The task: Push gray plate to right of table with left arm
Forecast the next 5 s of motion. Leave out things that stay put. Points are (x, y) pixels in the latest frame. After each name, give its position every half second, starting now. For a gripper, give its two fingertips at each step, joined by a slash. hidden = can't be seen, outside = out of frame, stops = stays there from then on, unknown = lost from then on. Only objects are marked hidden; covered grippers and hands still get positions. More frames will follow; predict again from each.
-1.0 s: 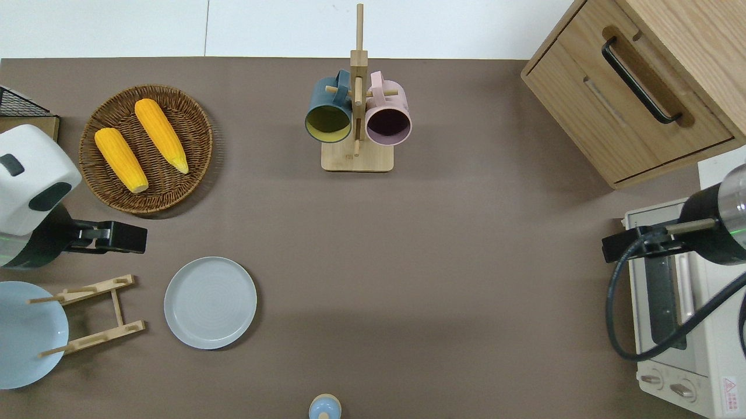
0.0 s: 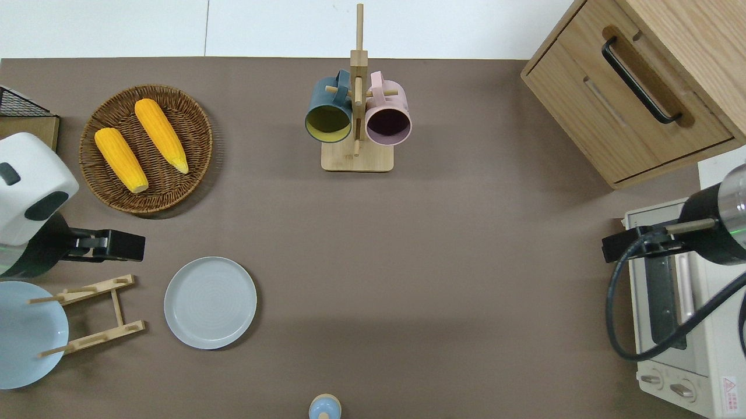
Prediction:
gray plate: (211, 303) (211, 303) (211, 303) (211, 303) (211, 303) (211, 303) (215, 301) (226, 299) (305, 293) (393, 284) (423, 280)
robot's left gripper: (139, 255)/(69, 255) (130, 283)/(66, 283) (150, 312)/(95, 312) (175, 313)/(128, 314) (189, 305)/(145, 307) (181, 305)/(159, 306) (170, 304)/(169, 304) (172, 303)/(171, 303) (262, 303)/(261, 303) (361, 303)/(361, 304) (393, 298)/(385, 302)

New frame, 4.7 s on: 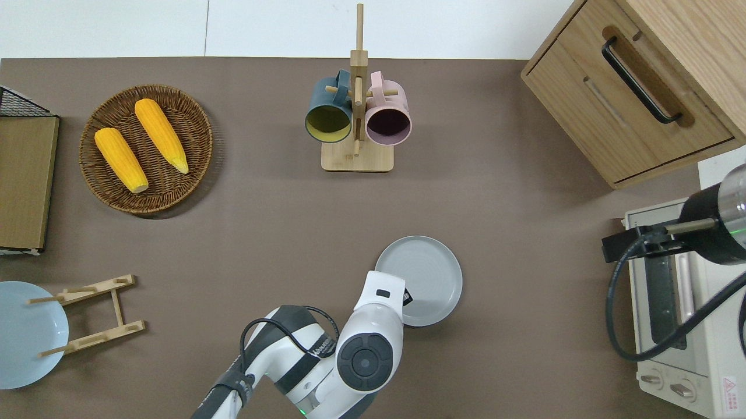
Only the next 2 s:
robot's left gripper: (382, 302)/(381, 302) (392, 291)/(373, 300) (383, 282)/(340, 296) (299, 271)/(247, 278) (202, 253)/(144, 254)

